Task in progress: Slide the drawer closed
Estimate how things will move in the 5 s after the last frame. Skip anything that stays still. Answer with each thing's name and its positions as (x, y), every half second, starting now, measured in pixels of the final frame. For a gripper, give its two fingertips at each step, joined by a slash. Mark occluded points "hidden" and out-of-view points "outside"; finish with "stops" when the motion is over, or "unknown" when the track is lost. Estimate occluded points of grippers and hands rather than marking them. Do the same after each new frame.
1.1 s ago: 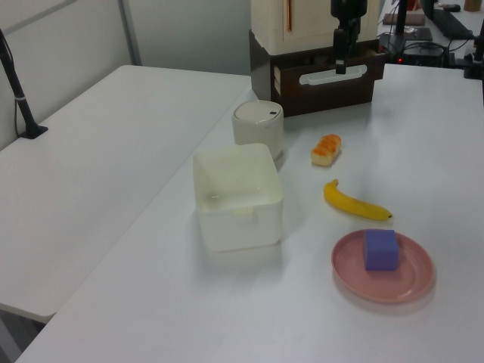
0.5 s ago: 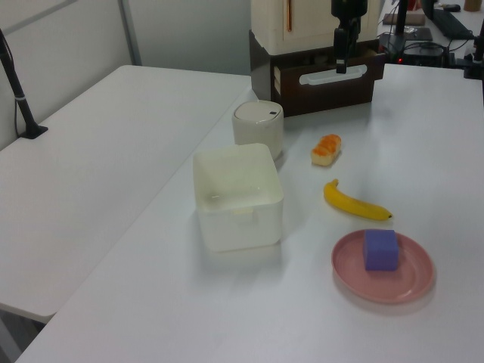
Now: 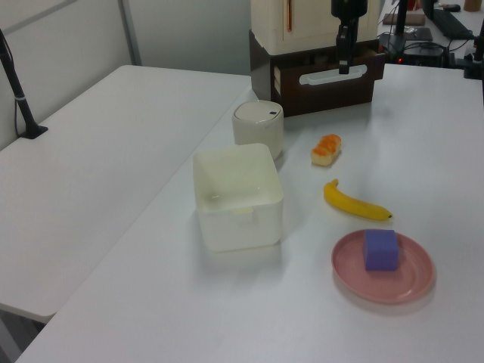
dark brown drawer with white handle: (328, 73) (328, 73) (328, 73) (328, 73) (328, 73) (328, 73) (328, 73) (327, 72) (325, 69) (322, 66) (322, 65)
gripper: (347, 63)/(344, 72) (346, 69)/(346, 69) (346, 67)/(346, 67) (346, 73)/(346, 73) (349, 86)/(349, 87) (345, 92)/(344, 92) (340, 91)/(339, 91) (335, 92)/(335, 92) (335, 82)/(335, 82) (337, 79)/(337, 79) (336, 78)/(336, 78)

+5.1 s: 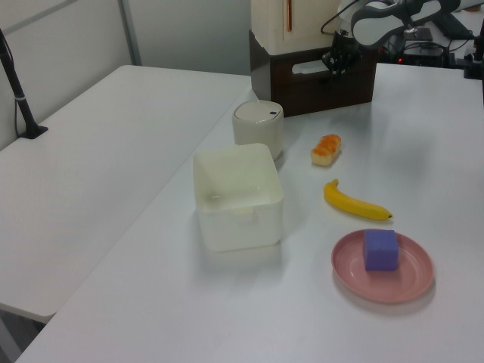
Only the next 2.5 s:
gripper: (336, 78)/(336, 78) (314, 83)/(313, 83) (304, 93)/(302, 95) (333, 75)/(324, 83) (349, 64)/(337, 81) (353, 53)/(340, 70)

